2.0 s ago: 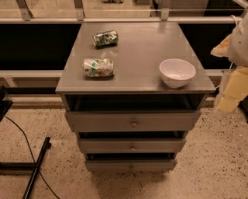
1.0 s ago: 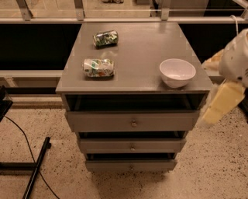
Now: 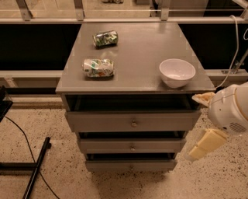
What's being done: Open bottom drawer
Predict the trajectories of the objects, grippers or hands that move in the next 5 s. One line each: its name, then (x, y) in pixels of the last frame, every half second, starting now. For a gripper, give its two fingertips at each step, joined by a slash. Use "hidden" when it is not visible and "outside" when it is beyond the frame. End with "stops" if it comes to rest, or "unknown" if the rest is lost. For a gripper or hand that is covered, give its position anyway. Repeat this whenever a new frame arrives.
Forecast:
robot gripper with yellow fingers: (192, 97)/(188, 158) (179, 113)/(175, 174) (176, 112)/(172, 173) (174, 122)/(170, 180) (178, 134)/(169, 187) (190, 134)/(178, 184) (185, 134)/(177, 183) (179, 141)/(174, 187) (173, 149)/(171, 190) (169, 157)/(170, 197) (165, 156)/(168, 196)

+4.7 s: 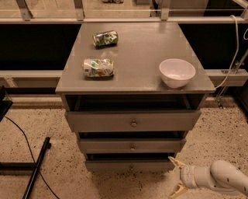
robot gripper with yellow fingers: (169, 157)/(170, 197) (164, 156)/(167, 195) (162, 158)/(166, 194) (161, 158)/(165, 192) (160, 157)/(165, 189) (160, 155)/(164, 186) (159, 154)/(161, 182) (158, 155)/(158, 180) (157, 157)/(157, 178) (156, 159)/(158, 181) (156, 162)/(158, 185)

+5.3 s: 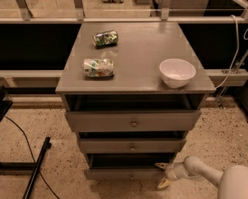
grey drawer with round knob: (132, 167) (132, 167) (132, 167) (132, 167) (132, 168) (132, 170) (132, 172) stops
robot gripper with yellow fingers: (155, 164)/(158, 187) (156, 159)/(160, 190) (156, 160)/(160, 189) (156, 162)/(159, 186) (156, 165)/(157, 183) (154, 172)/(156, 188) (150, 180)/(155, 195) (151, 177)/(156, 190) (155, 173)/(157, 181) (157, 170)/(158, 174) (157, 168)/(158, 170)

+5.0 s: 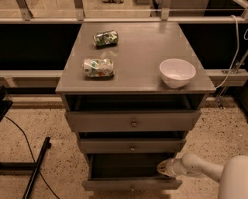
grey drawer with round knob: (132, 172) (132, 172) (132, 173) (132, 174) (133, 177) stops
robot gripper with yellow fingers: (157, 168)/(158, 170) (156, 170)/(157, 172) (155, 171)/(155, 173) (154, 176)/(155, 178) (155, 185)/(156, 187) (155, 184)/(156, 187) (156, 184)/(157, 187) (151, 178)/(152, 181) (149, 177)/(150, 180) (146, 179)/(147, 182) (147, 182)/(148, 185)

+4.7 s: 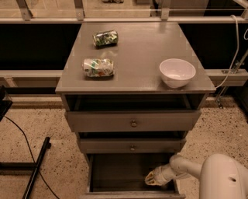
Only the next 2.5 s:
grey drawer with round knob: (133, 178) (133, 178) (133, 178) (133, 181) (133, 184) (133, 186)
robot gripper with yellow fingers: (145, 180)/(146, 183) (148, 183)/(149, 186) (150, 187)/(152, 189) (154, 191)/(156, 193) (158, 196)/(160, 197) (160, 197)/(162, 197)

